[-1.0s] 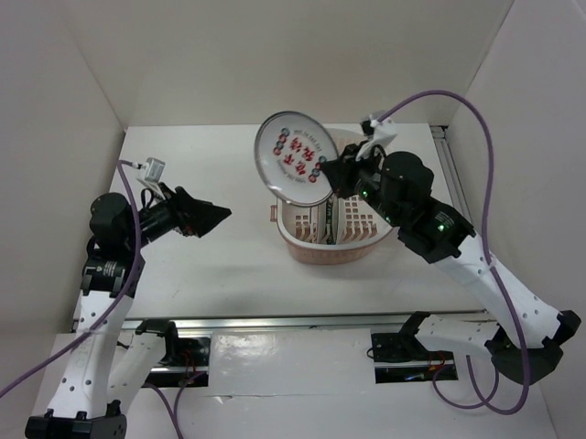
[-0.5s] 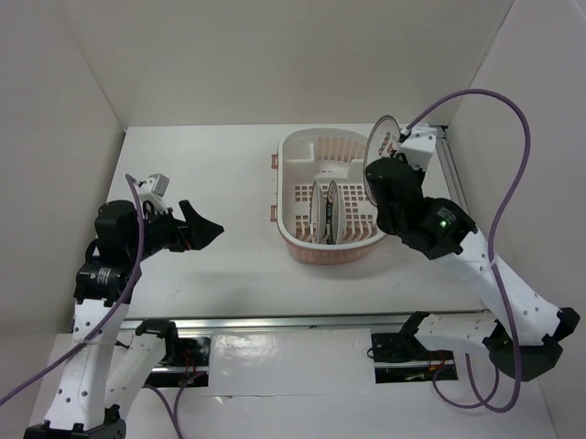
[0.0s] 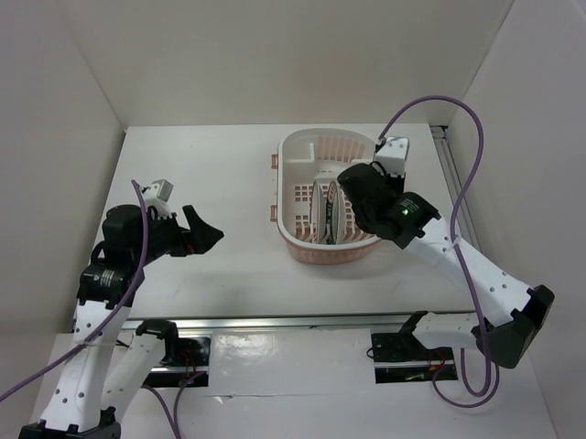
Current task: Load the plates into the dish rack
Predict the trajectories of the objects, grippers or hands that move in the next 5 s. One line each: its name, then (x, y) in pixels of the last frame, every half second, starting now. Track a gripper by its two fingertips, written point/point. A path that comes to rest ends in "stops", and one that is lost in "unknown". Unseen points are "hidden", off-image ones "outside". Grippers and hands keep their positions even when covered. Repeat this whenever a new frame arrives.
white plate with red characters: hidden (377, 185) (369, 193) (363, 198) (357, 202) (354, 205) (352, 208) (351, 210) stops
robot's right gripper: (394, 186)/(397, 186) (388, 189)/(391, 189) (381, 198)/(383, 198) (376, 202)/(378, 202) (371, 205)/(373, 205) (367, 208)/(370, 208) (367, 209)/(369, 209) (365, 210)/(367, 210) (363, 214)/(365, 214) (360, 215)/(364, 215) (355, 214)/(365, 214)

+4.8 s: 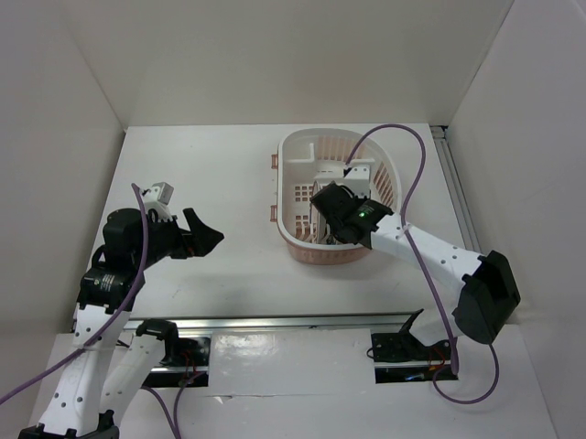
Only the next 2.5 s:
robot's left gripper: (197, 234)/(222, 234) (197, 234)/(222, 234) (197, 234)/(222, 234) (183, 237)/(210, 236) (158, 249)/(190, 245) (154, 258)/(186, 254)
robot's right gripper: (357, 215)/(365, 215) (354, 210)/(366, 211) (336, 198)/(370, 199) (349, 212)/(389, 212) (389, 231)/(428, 230) (398, 243)/(434, 242)

